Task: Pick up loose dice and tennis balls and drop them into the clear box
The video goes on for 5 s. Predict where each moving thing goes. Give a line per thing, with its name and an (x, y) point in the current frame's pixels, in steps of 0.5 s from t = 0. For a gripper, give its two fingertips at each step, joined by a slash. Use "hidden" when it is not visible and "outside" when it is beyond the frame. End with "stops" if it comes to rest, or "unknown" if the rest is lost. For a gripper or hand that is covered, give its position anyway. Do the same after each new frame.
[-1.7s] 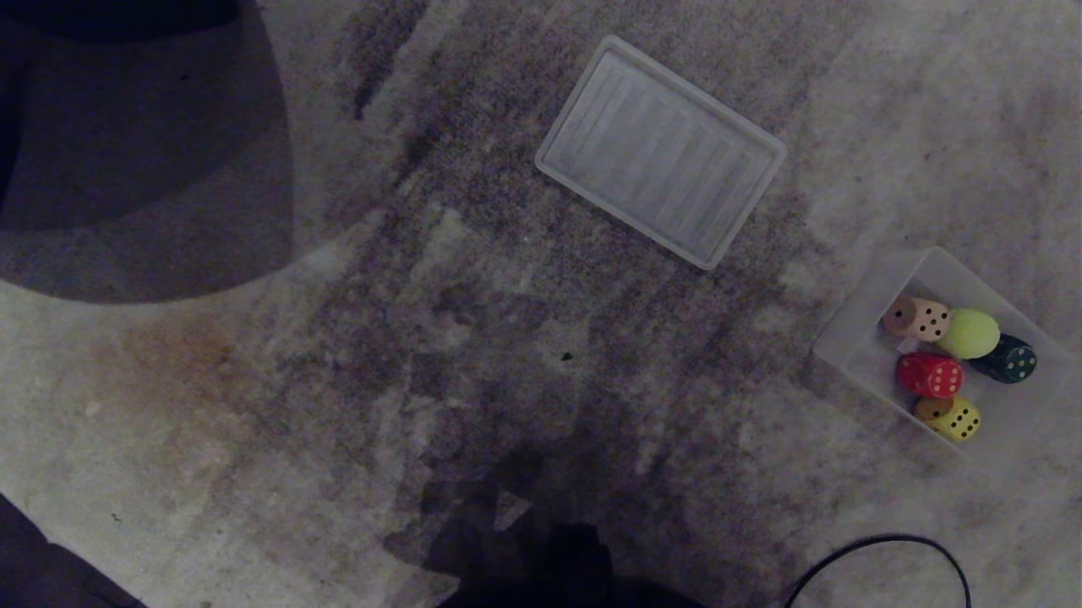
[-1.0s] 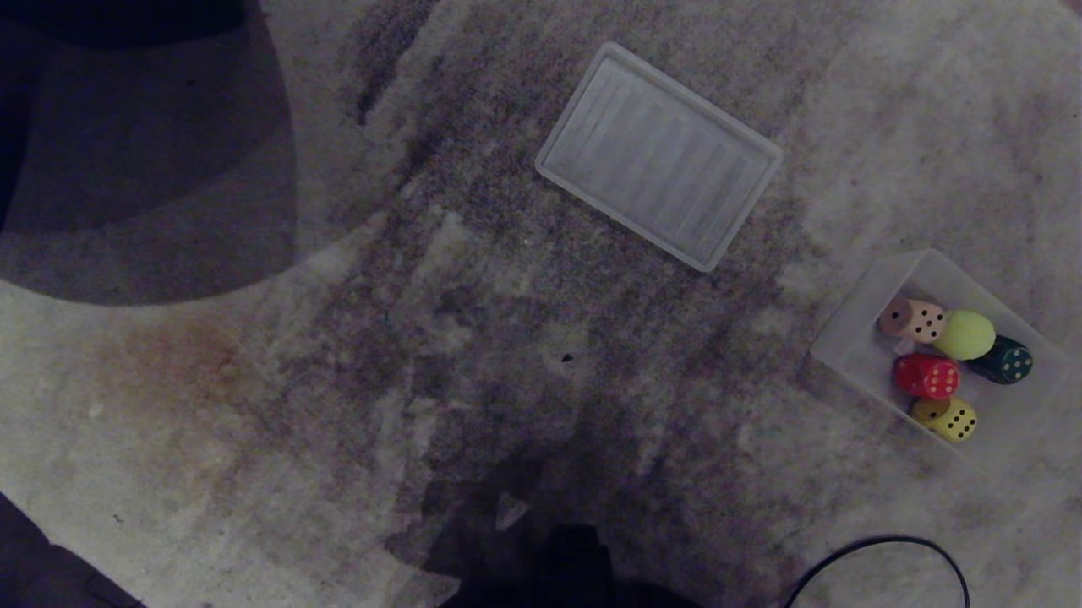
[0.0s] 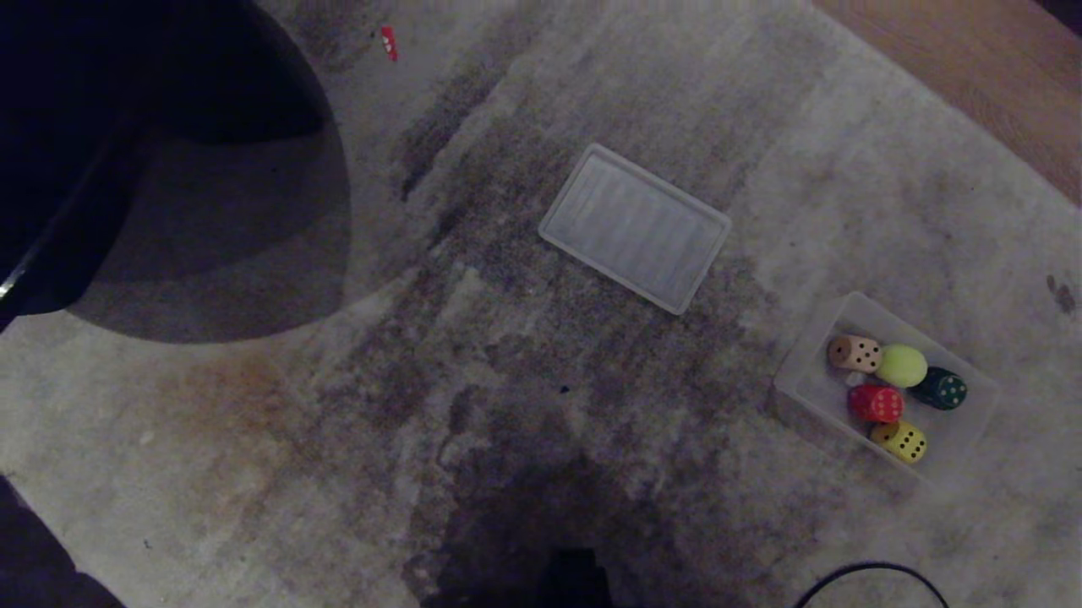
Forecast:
yellow tennis ball: hidden hidden (39, 187) (111, 214) (167, 239) (210, 263) (244, 286) (272, 309) (292, 331) (302, 342) (372, 322)

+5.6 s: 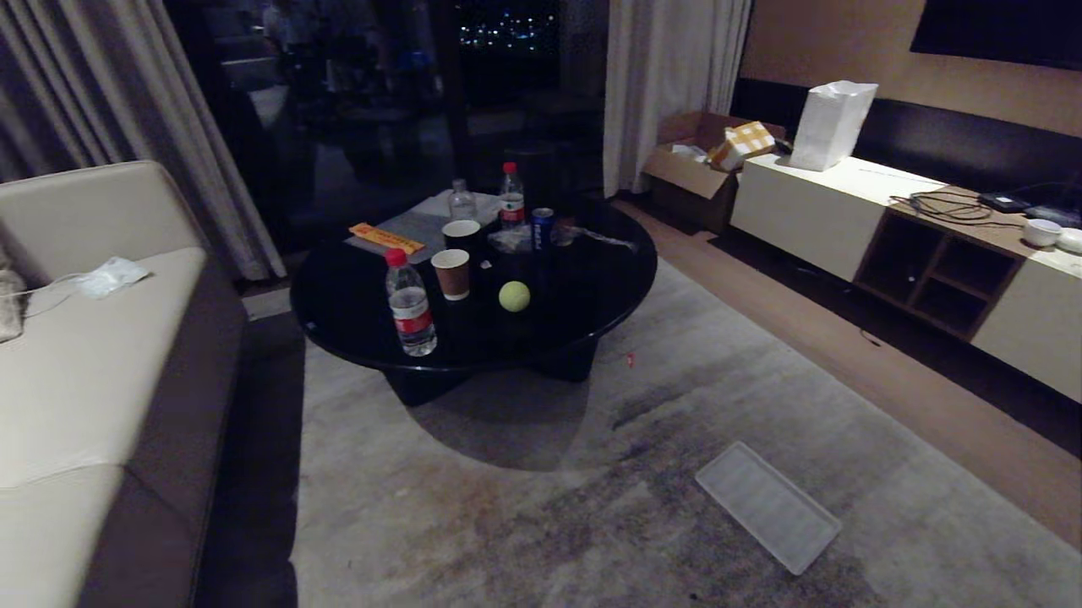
yellow tennis ball: (514, 296) (625, 299) (692, 301) (694, 306) (712, 338) (733, 376) (761, 424) (780, 457) (793, 478) (808, 488) (822, 486)

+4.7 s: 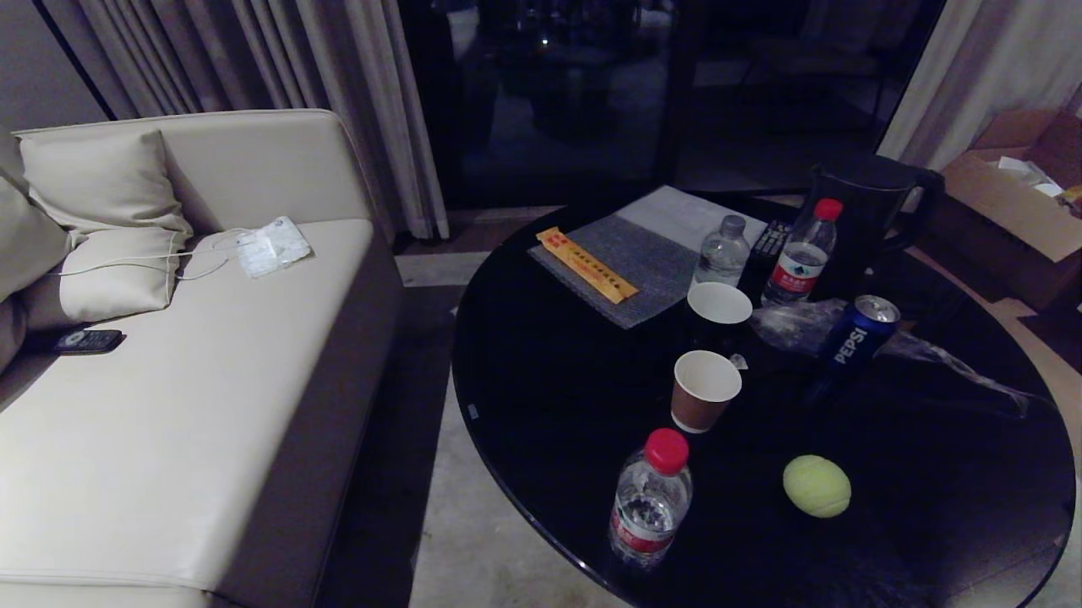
yellow tennis ball: (817, 486) (826, 485) (827, 485) (827, 485) (827, 485) (827, 485) (827, 485) (827, 485) (830, 486) (856, 489) (941, 523)
robot's right gripper: outside outside outside (1004, 510)/(1006, 510) (863, 469)/(890, 462) (816, 461)/(873, 448) (808, 496)/(875, 480) (789, 493)/(858, 475) (798, 482)/(844, 471) (817, 481)/(859, 471) (902, 501)/(953, 492)

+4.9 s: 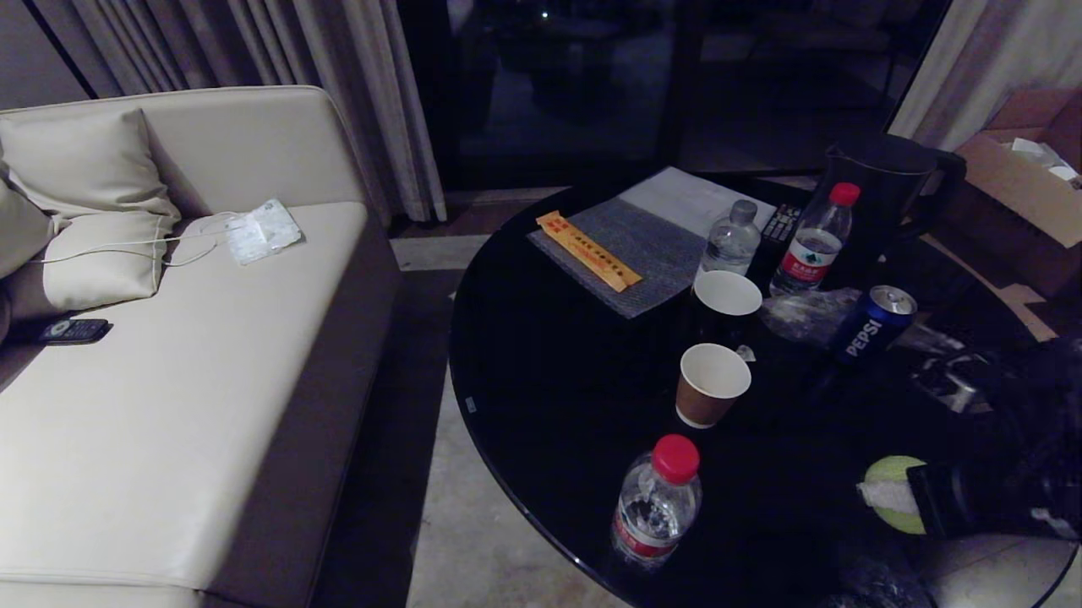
yellow tennis ball: (904, 495) (1039, 601) hidden hidden hidden hidden hidden hidden hidden hidden hidden
robot's right gripper: (868, 485)/(916, 475) (998, 590)/(1057, 583) outside outside stops

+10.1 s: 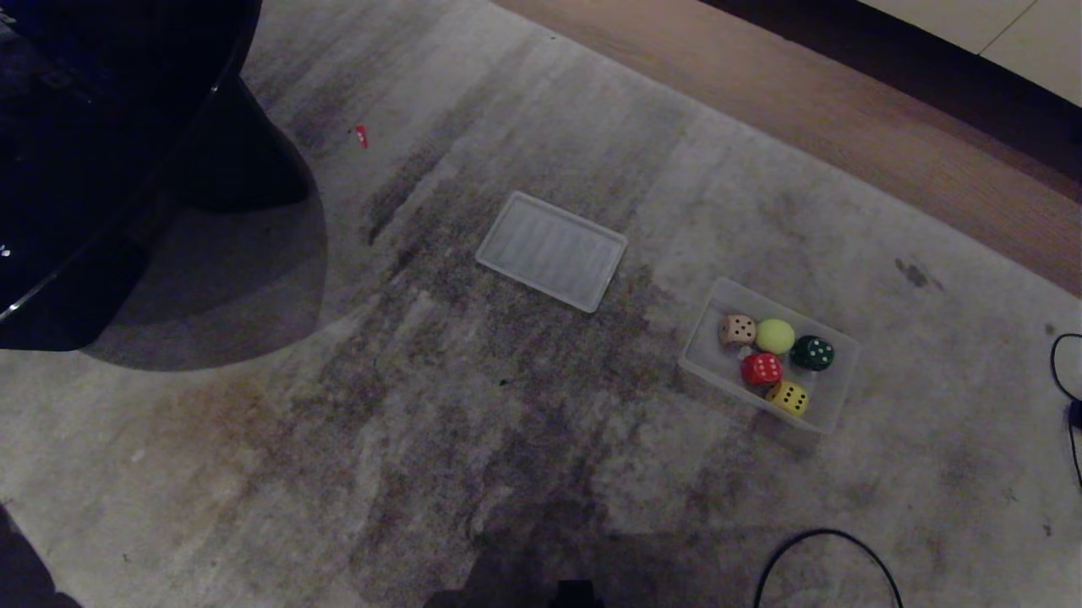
yellow tennis ball: hidden hidden hidden hidden hidden hidden hidden hidden (930, 303) (822, 260) (796, 238)
robot's right gripper: outside outside outside outside outside outside outside (1061, 485)/outside (901, 274)/(942, 294) (798, 250)/(839, 272) (811, 244)/(868, 271)

